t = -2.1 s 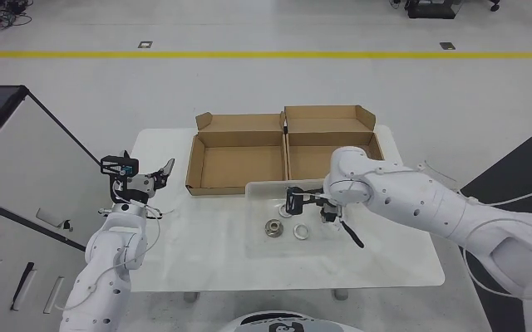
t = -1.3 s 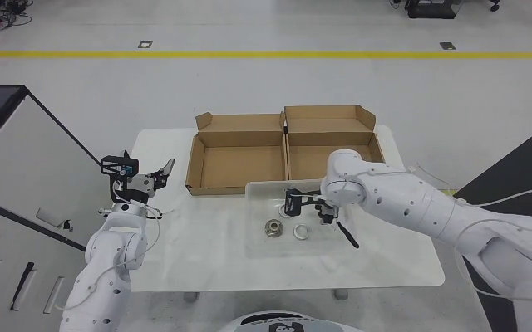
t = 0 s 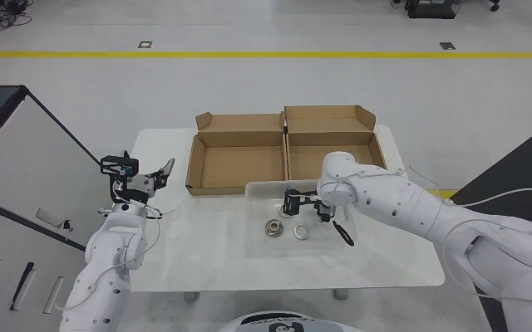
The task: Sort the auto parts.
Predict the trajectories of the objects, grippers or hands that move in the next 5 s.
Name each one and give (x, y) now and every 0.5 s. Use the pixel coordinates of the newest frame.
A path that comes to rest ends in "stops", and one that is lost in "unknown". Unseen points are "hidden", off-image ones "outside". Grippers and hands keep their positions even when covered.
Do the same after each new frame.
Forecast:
small silver bolt: hidden hidden hidden hidden hidden hidden hidden (268, 156) (274, 149) (274, 149) (298, 146)
robot's right gripper: (322, 211) (321, 212) (321, 212) (318, 201) (301, 196) (293, 184) (289, 168) (278, 148) (286, 140) (286, 140) (302, 140)

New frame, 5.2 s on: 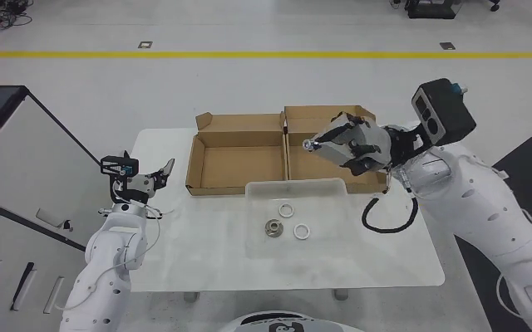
small silver bolt: (308, 145) (349, 176) (373, 196) (374, 197) (372, 202) (374, 208) (387, 218) (399, 229) (409, 238) (410, 242) (399, 230)
robot's right gripper: (323, 138) (359, 172) (380, 178) (406, 178) (353, 187) (397, 187) (365, 196) (353, 204) (410, 219) stops

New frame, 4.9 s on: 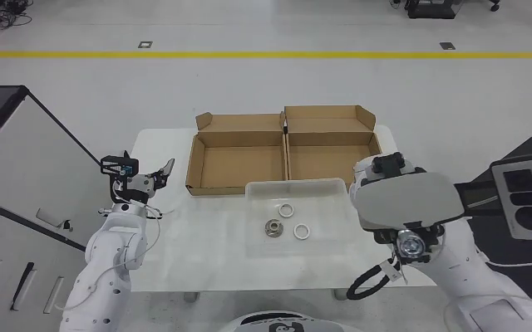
small silver bolt: (411, 245) (352, 169) (374, 144) (378, 144) (369, 115) (338, 103) hidden hidden hidden hidden hidden
robot's right gripper: (410, 218) (367, 164) (390, 146) (394, 145) (383, 118) (342, 97) (326, 98) (317, 96) (321, 113) (330, 126) (334, 142)

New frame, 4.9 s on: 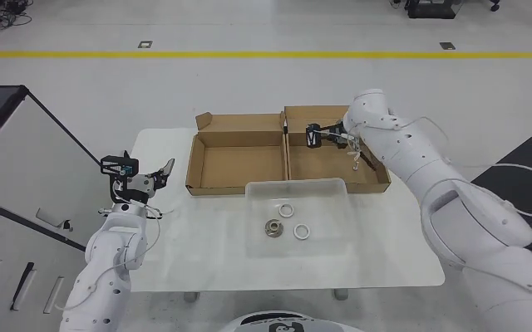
robot's left gripper: (147, 160) (147, 160) (147, 160) (147, 160) (147, 160) (147, 160) (147, 160) (147, 160) (147, 160) (163, 144) (221, 144)
robot's right gripper: (334, 139) (334, 152) (338, 161) (337, 164) (335, 158) (324, 129) (342, 129) (374, 128) (381, 128) stops

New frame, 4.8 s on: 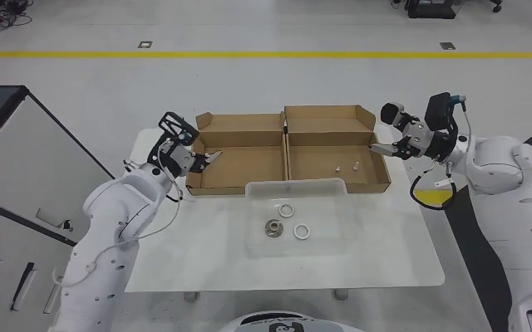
robot's left gripper: (197, 139) (247, 150) (265, 155) (289, 178) (295, 193) (301, 205) (302, 209) (302, 217) (301, 222) stops

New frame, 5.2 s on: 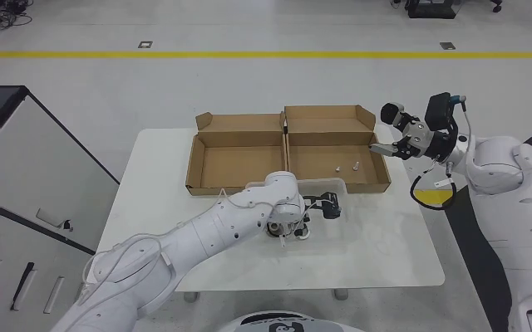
silver metal ring: (302, 232) (301, 231) (304, 221) (303, 197) (289, 163) (263, 151) (232, 149) (184, 142) (150, 138) stops
robot's left gripper: (300, 224) (299, 224) (302, 213) (301, 190) (283, 149) (261, 149) (225, 143) (178, 134) (151, 130) stops

